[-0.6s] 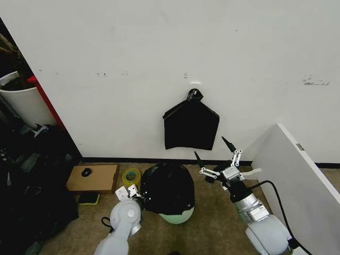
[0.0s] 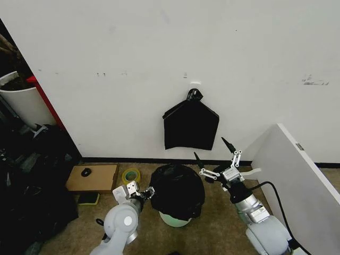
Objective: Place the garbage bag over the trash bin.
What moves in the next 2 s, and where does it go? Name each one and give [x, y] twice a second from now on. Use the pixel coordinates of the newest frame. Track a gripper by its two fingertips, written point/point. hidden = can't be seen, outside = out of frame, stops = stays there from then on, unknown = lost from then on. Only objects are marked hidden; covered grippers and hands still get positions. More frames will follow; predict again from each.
robot's left gripper: [143, 192]/[152, 186] [136, 190]/[152, 181] [112, 155]/[133, 152] [110, 158]/[136, 157] [111, 160]/[135, 158]
robot's right gripper: [222, 139]/[198, 153] [222, 140]/[198, 153] [228, 141]/[204, 152] [260, 149]/[236, 151] [271, 156]/[246, 157]

